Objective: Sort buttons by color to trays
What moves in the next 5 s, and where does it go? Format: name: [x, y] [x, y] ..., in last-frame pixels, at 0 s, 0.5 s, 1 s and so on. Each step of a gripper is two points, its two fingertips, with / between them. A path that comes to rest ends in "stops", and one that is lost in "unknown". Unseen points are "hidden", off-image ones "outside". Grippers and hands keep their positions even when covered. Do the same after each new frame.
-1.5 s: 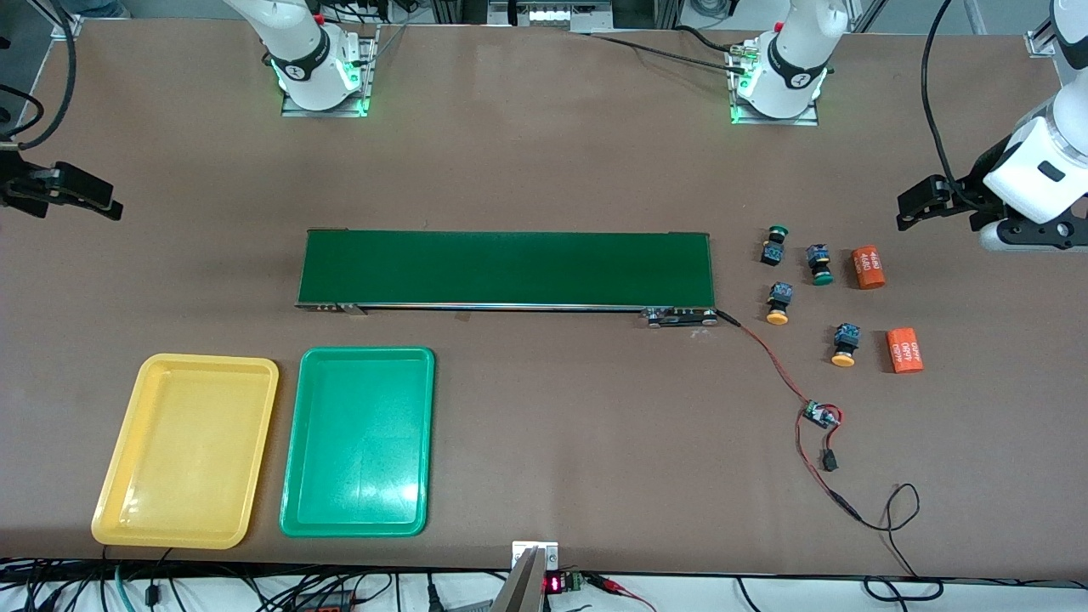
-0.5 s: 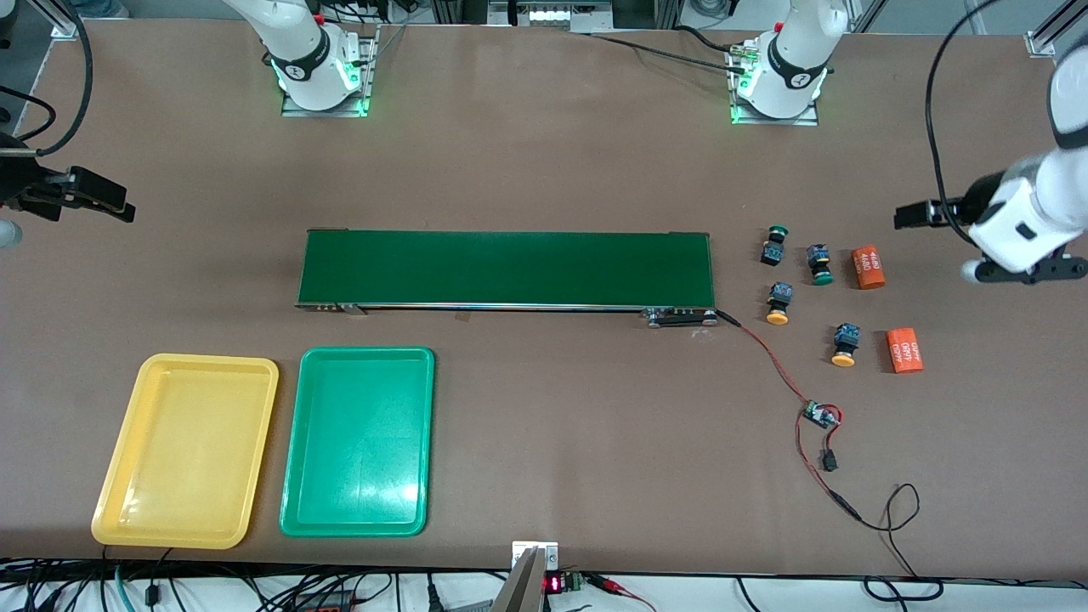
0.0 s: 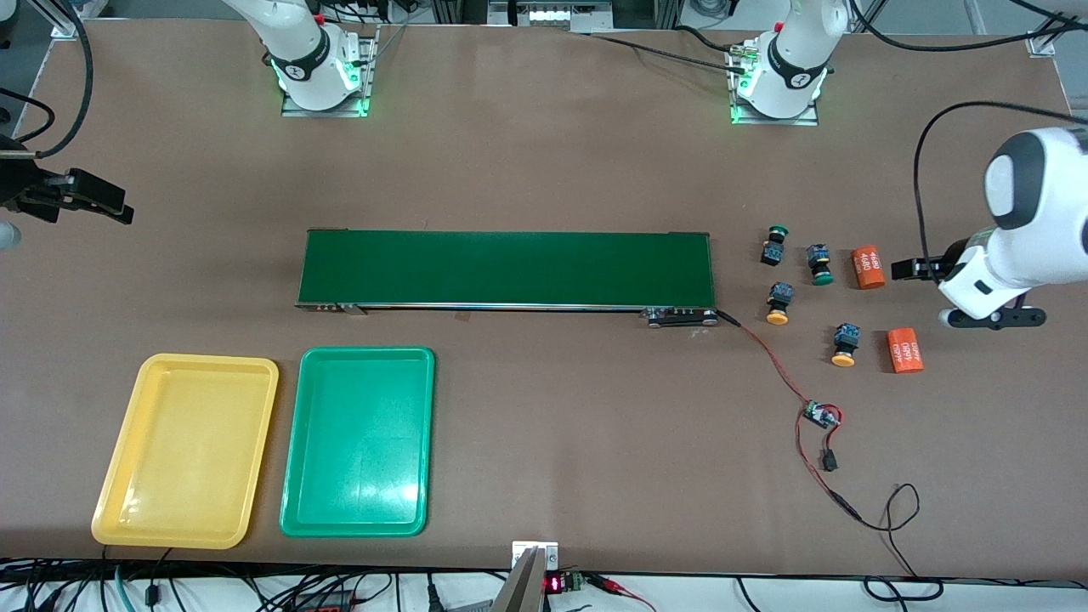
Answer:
orange cylinder: [869, 267] [869, 267] [869, 267] hidden hidden hidden [663, 265] [657, 264] [646, 261] [635, 259] [625, 260]
robot's left gripper: [897, 275]/[951, 273] [869, 280]/[913, 278] [855, 278]/[884, 276] [861, 277]/[883, 277] [799, 289]/[824, 297] [687, 262]/[702, 281] [659, 254]/[665, 275] [652, 255]/[662, 292] [696, 259]/[731, 296] [764, 287]/[811, 306] [752, 288]/[796, 301]

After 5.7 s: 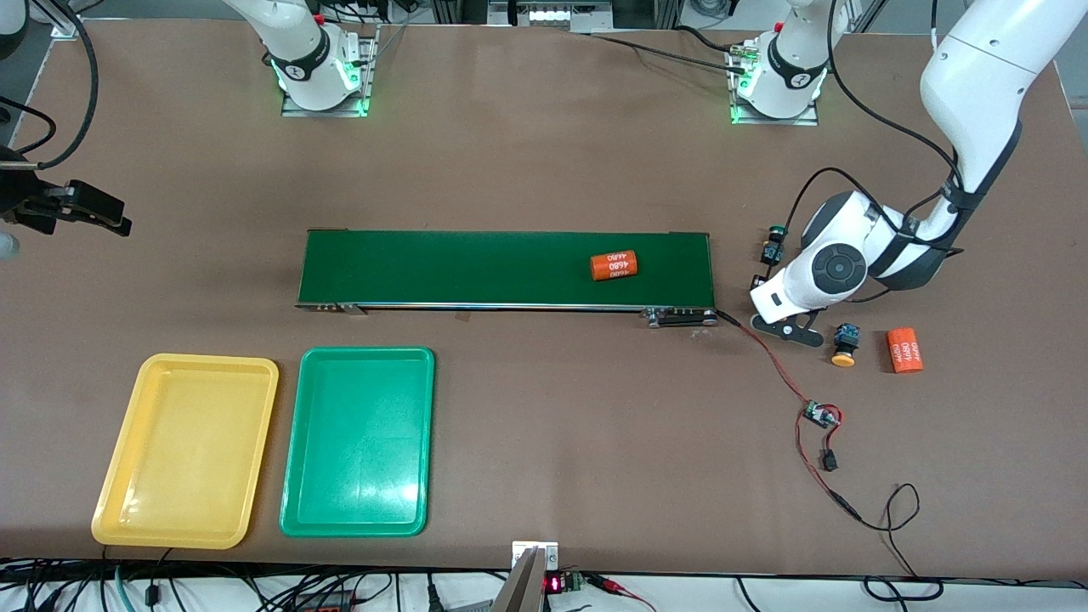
orange cylinder: [614, 265] [603, 265] [593, 264] [583, 264] [573, 264] [563, 264] [552, 264] [541, 264] [530, 264] [520, 264] [509, 264]
yellow push button: hidden hidden hidden hidden [646, 269] [636, 270] [626, 270] [616, 270] [605, 270] [595, 270] [584, 270]
robot's left gripper: [763, 294]/[792, 303] [764, 297]/[784, 302] [705, 280]/[726, 283] [642, 263]/[665, 264] [640, 269]/[687, 268] [764, 301]/[814, 290] [828, 326]/[879, 330] [827, 329]/[868, 338] [829, 327]/[848, 332] [814, 317]/[834, 324] [705, 275]/[724, 280]

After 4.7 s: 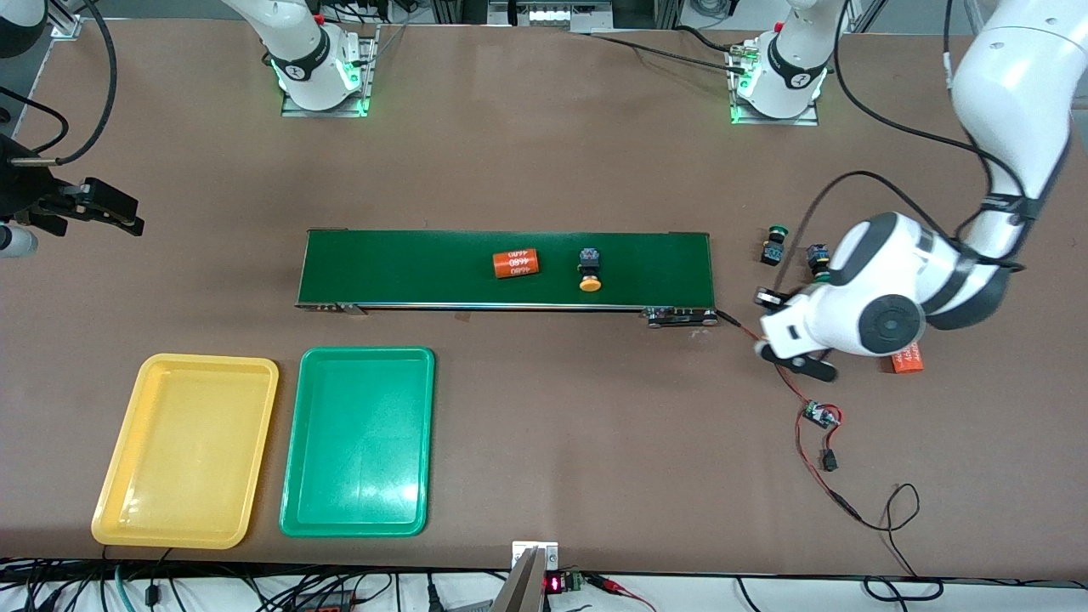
orange cylinder: [515, 264] [505, 264] [495, 264] [484, 264] [473, 264] [462, 264] [451, 264] [442, 264] [431, 263] [423, 262] hidden
orange cylinder: [904, 350] [904, 350] [904, 350] [904, 350] [904, 350] [904, 350] [903, 349] [887, 342] [864, 335] hidden hidden
yellow push button: [590, 270] [579, 270] [568, 270] [558, 270] [547, 270] [536, 270] [526, 270] [515, 270] [505, 269] [495, 269] [485, 269]
yellow push button: hidden hidden hidden hidden [629, 274] [619, 274] [607, 274] [596, 274] [586, 274] [577, 273] [567, 273]
robot's left gripper: [769, 302]/[789, 309] [669, 259]/[689, 263] [639, 254]/[667, 259] [674, 264]/[724, 267] [814, 316]/[868, 315] [878, 352]/[931, 356] [875, 345]/[922, 348] [882, 347]/[908, 353] [802, 314]/[822, 331] [699, 275]/[710, 298] [649, 254]/[653, 278]
robot's right gripper: [67, 230]/[138, 230] [67, 230]/[138, 230] [67, 230]/[138, 230] [67, 230]/[138, 230] [66, 232]/[136, 232] [65, 233]/[136, 233] [65, 233]/[136, 233] [65, 233]/[136, 233] [66, 232]/[135, 232] [120, 252]/[187, 247] [260, 282]/[321, 277]

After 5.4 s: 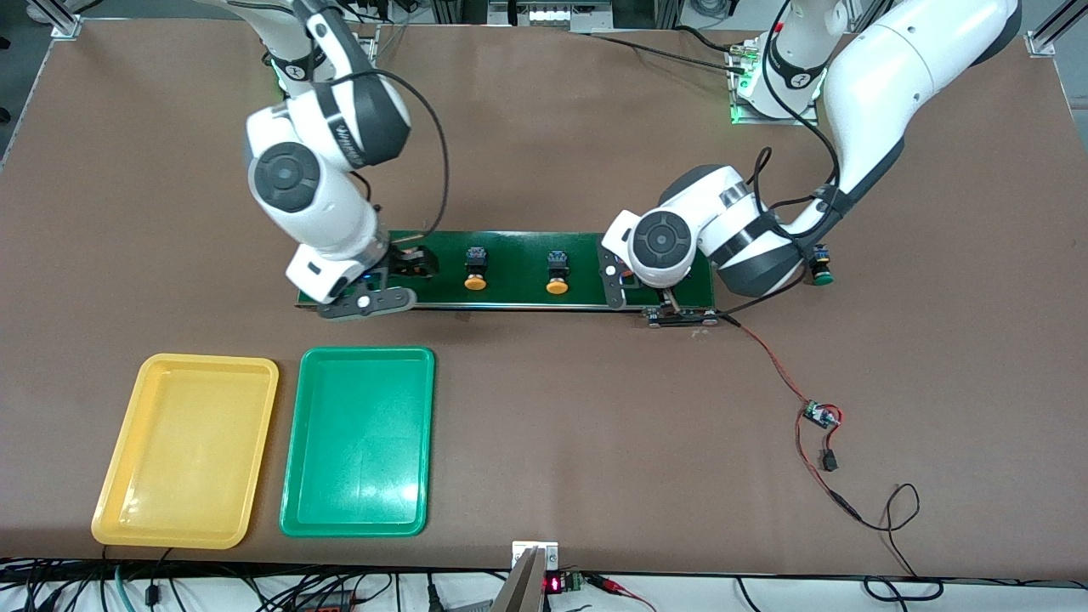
orange cylinder: hidden [388, 262] [382, 262] [372, 262] [363, 262] [354, 262] [344, 262] [334, 262] [325, 261] [315, 260] [306, 258]
orange cylinder: hidden [620, 257] [613, 265] [605, 268] [593, 264] [583, 263] [573, 262] [564, 263] [554, 262] [544, 262] [534, 262]
yellow push button: [476, 269] [467, 269] [456, 269] [450, 269] [409, 291] [323, 339] [253, 377] [225, 397] [228, 407] stops
yellow push button: [558, 272] [547, 272] [536, 272] [527, 272] [517, 272] [507, 272] [497, 272] [488, 272] [478, 272] [468, 272] [457, 272]
green push button: hidden hidden [773, 245] [773, 245] [773, 245] hidden hidden hidden hidden hidden [636, 264]
robot's left gripper: [655, 249]/[665, 294] [715, 271]/[754, 304] [743, 277]/[792, 291] [761, 259]/[807, 272] [751, 252]/[793, 268] [760, 251]/[799, 265] [766, 256]/[784, 262] [751, 266]/[771, 272] [673, 274]/[693, 276] [636, 278]/[670, 280] [676, 287]/[728, 284]
robot's right gripper: [371, 288]/[424, 280] [423, 278]/[471, 275] [423, 271]/[469, 270] [434, 264]/[467, 265] [435, 273]/[455, 274] [329, 336]/[349, 341] [243, 372]/[266, 374] [207, 393]/[228, 393] [211, 405]/[245, 406] [226, 380]/[275, 382] [331, 321]/[380, 323]

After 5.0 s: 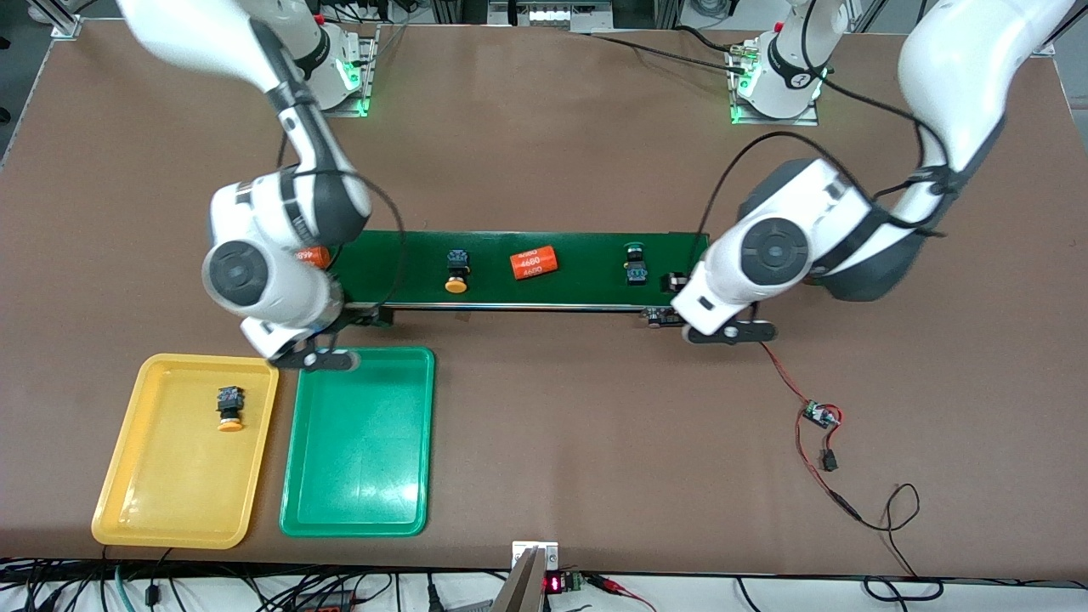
orange cylinder: [306, 258] [280, 277] [260, 291] stops
orange cylinder: [534, 262] [523, 262] [513, 262] [502, 262] [492, 262] [481, 262] [470, 262] [460, 262] [450, 262] [440, 262] [429, 262]
yellow push button: [457, 272] [447, 272] [436, 272] [427, 272] hidden hidden hidden [175, 391] [170, 406] [180, 412] [184, 413]
green push button: [636, 264] [626, 264] [616, 264] [605, 264] [594, 264] [584, 264] [574, 264] [564, 264] [554, 264] [542, 264] [531, 264]
green push button: hidden hidden [819, 265] [819, 265] hidden hidden hidden hidden [641, 272] [632, 273] [622, 273]
robot's left gripper: [676, 287]/[728, 284] [789, 312]/[842, 311] [834, 304]/[885, 310] [813, 276]/[859, 282] [797, 254]/[830, 258] [811, 259]/[827, 261] [761, 264]/[777, 267] [664, 259]/[679, 261] [629, 263]/[665, 266] [704, 258]/[756, 258] [826, 236]/[886, 237]
robot's right gripper: [332, 321]/[381, 323] [400, 268]/[448, 272] [411, 258]/[457, 263] [410, 259]/[453, 264] [422, 263]/[441, 266] [356, 317]/[376, 322] [217, 359]/[239, 362] [185, 390]/[208, 388] [166, 396]/[188, 392] [161, 404]/[195, 398] [132, 378]/[186, 370]

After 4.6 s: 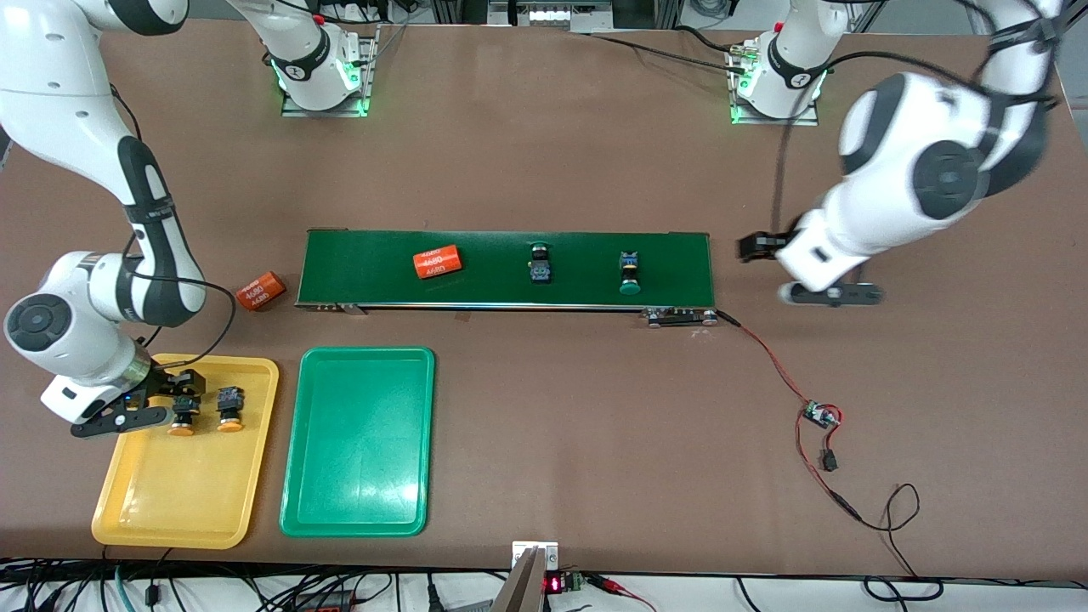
orange cylinder: [437, 262] [427, 262] [417, 262] [407, 262] [397, 262] [387, 261] [377, 260] hidden hidden hidden [333, 260]
green push button: [539, 264] [529, 264] [520, 264] [510, 264] [500, 264] [490, 264] [480, 264] [471, 263] [461, 262] [451, 262] [442, 262]
green push button: [629, 274] [619, 272] [609, 272] [599, 272] [589, 272] [579, 272] [569, 272] [559, 272] [549, 272] [540, 272] [530, 272]
robot's left gripper: [742, 258]/[796, 259] [842, 216]/[905, 217] [899, 212]/[969, 209] [903, 210]/[974, 211] [899, 205]/[969, 208] [903, 204]/[975, 206] [903, 201]/[975, 203] [903, 200]/[975, 203] [903, 200]/[975, 202] [896, 196]/[967, 199] [895, 194]/[967, 197]
robot's right gripper: [149, 406]/[194, 398] [130, 365]/[187, 357] [143, 331]/[203, 326] [139, 314]/[199, 309] [131, 300]/[192, 296] [124, 297]/[184, 294] [146, 298]/[206, 293] [238, 303]/[294, 297] [342, 281]/[393, 279] [392, 261]/[441, 258] [411, 266]/[457, 263]

